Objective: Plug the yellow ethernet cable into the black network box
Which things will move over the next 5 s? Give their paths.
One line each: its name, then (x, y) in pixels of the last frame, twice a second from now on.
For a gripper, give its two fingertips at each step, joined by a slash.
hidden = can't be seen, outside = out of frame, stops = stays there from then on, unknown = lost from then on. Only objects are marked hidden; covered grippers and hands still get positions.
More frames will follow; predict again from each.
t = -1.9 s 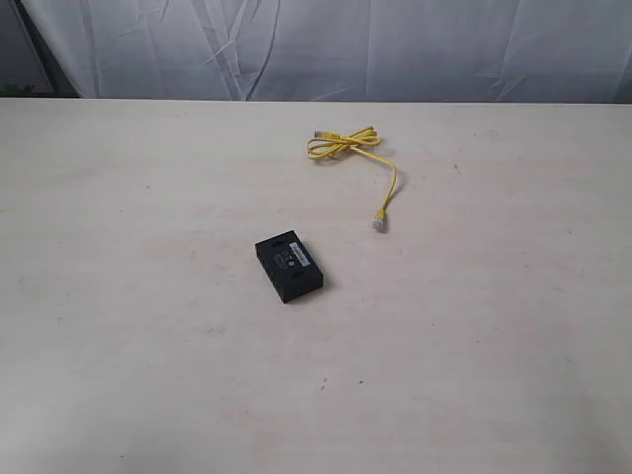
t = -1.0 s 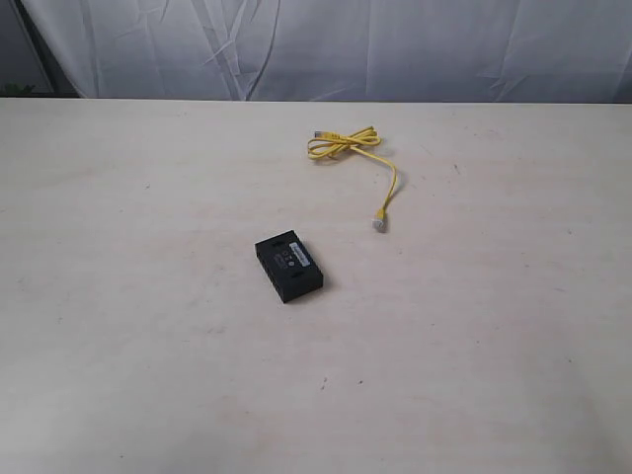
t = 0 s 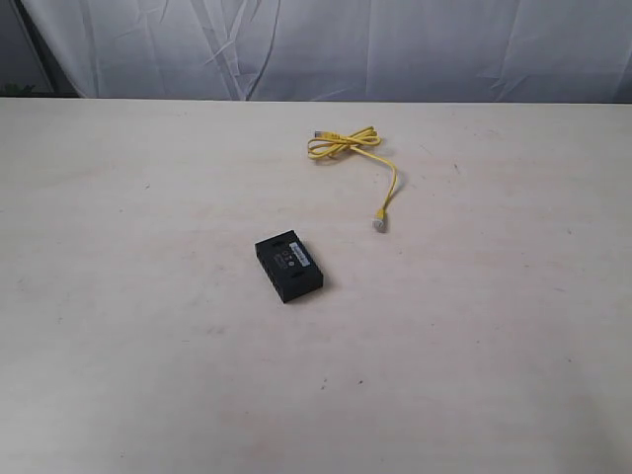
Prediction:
robot's left gripper: outside (38, 109)/(38, 110) (190, 158)/(190, 158) (294, 180)/(295, 180) (331, 211)/(331, 212) (325, 234)/(325, 234) (309, 236)/(309, 236) (291, 243)/(291, 244) (267, 260)/(267, 260) (259, 269)/(260, 270) (241, 265)/(242, 266)

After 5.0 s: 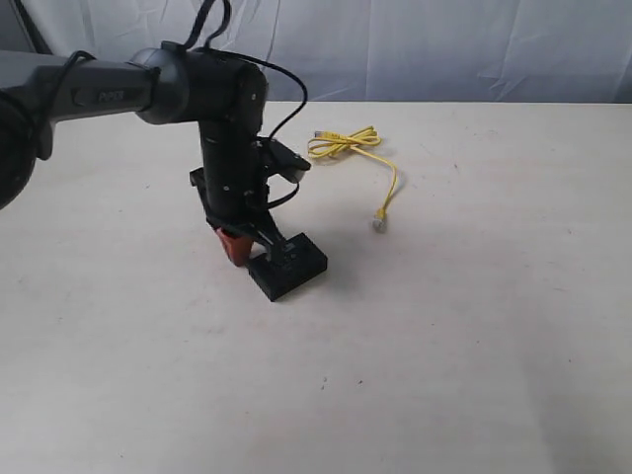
yellow ethernet cable: (357, 159) (357, 159) (357, 159) (357, 159) (357, 159) (357, 159) (359, 160) (362, 161) (394, 167) (461, 201) (484, 258)
robot's left gripper: (241, 265)/(242, 266) (220, 215)/(220, 215) (237, 193)/(237, 193) (254, 214)/(254, 214) (264, 227)/(264, 227) stops
robot's right gripper: outside outside (578, 155)/(579, 155) (477, 118)/(478, 117) (409, 183)/(409, 183) (397, 216)/(375, 193) (395, 232)/(372, 211) (393, 228)/(372, 207) (386, 212)/(380, 206) (418, 199)/(417, 191) (390, 258)/(395, 249)

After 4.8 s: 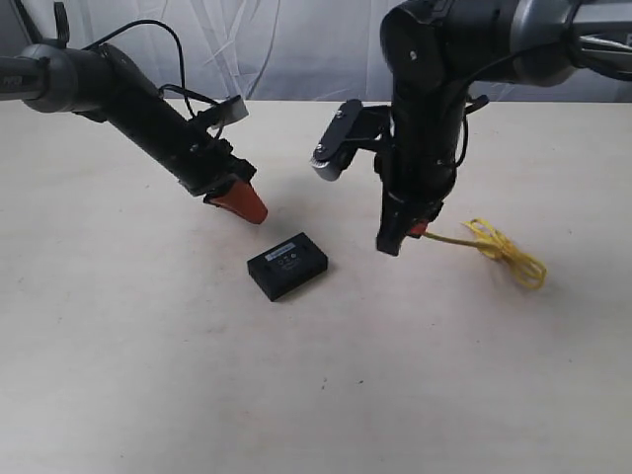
yellow ethernet cable: (490, 250) (474, 273) (458, 297) (447, 309) (449, 308) (449, 308) (441, 309) (439, 307) (444, 303) (444, 296) (442, 293)
robot's left gripper: (265, 221)/(265, 221) (275, 232)/(276, 232) (276, 232)/(276, 232) (273, 233)/(274, 233) (279, 242)/(279, 242) (282, 253)/(283, 253) stops
robot's right gripper: (411, 236)/(415, 228) (359, 302)/(366, 295) (334, 301)/(341, 295) (331, 318)/(338, 311) (339, 307)/(347, 301) (333, 311)/(340, 306) (323, 303)/(331, 299) (323, 291)/(330, 287) (331, 292)/(337, 287) (324, 274)/(330, 267) (324, 269)/(329, 263)

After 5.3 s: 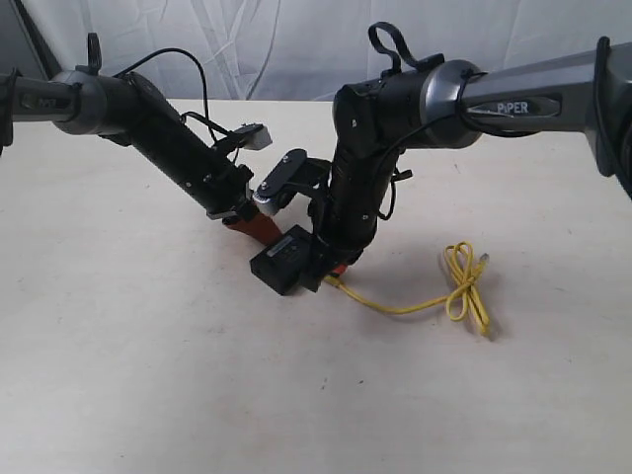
yellow ethernet cable: (440, 290) (440, 290) (440, 290) (440, 290) (447, 287) (455, 282) (449, 277) (442, 283) (437, 283) (438, 283) (443, 282)
robot's right gripper: (330, 273)/(330, 273) (348, 260)/(348, 260) (314, 293)/(336, 261) (318, 306)/(338, 273) (324, 305)/(341, 275) (355, 292)/(359, 285) (337, 288)/(342, 282) (333, 299)/(339, 293) (327, 297)/(333, 290) (328, 296)/(334, 289) (335, 295)/(341, 288)

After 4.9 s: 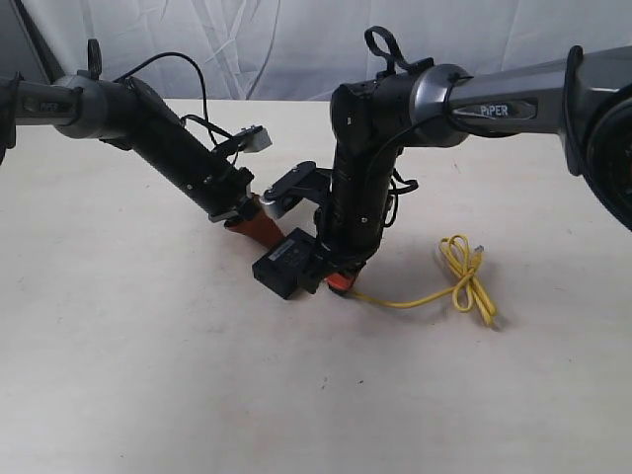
black network box: (289, 264) (289, 263) (286, 262) (287, 262) (290, 259) (293, 257) (296, 253) (302, 248) stops
robot's left gripper: (284, 250)/(284, 250) (284, 250)/(284, 250) (284, 249)/(284, 250) (284, 249)/(284, 249) (284, 249)/(285, 249) (288, 246)/(288, 246) (293, 244)/(293, 244) (279, 247)/(279, 247) (261, 235)/(261, 235) (216, 188)/(216, 188) (120, 152)/(121, 153)
robot's right gripper: (336, 294)/(342, 288) (330, 291)/(336, 285) (324, 289)/(330, 283) (324, 288)/(330, 283) (319, 284)/(326, 279) (320, 276)/(327, 270) (335, 270)/(341, 264) (339, 263)/(345, 257) (340, 265)/(346, 259) (355, 266)/(376, 241) (444, 190)/(444, 190)

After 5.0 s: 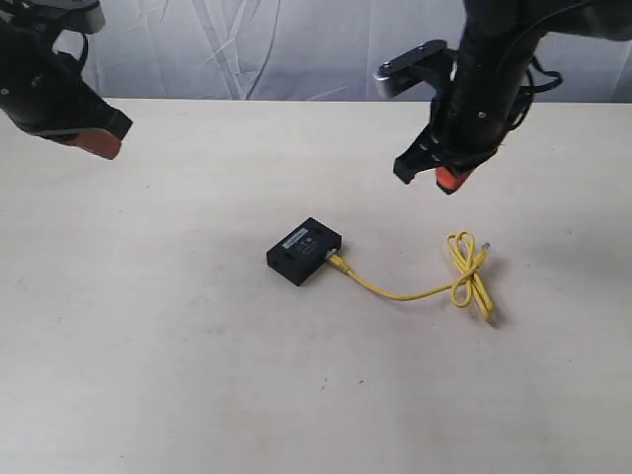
robot's left gripper: (120, 152)/(121, 153) (49, 112)/(49, 112) outside outside outside outside outside outside outside stops
robot's right gripper: (444, 190)/(444, 190) (573, 157)/(574, 157) (628, 98)/(629, 98) outside outside outside stops

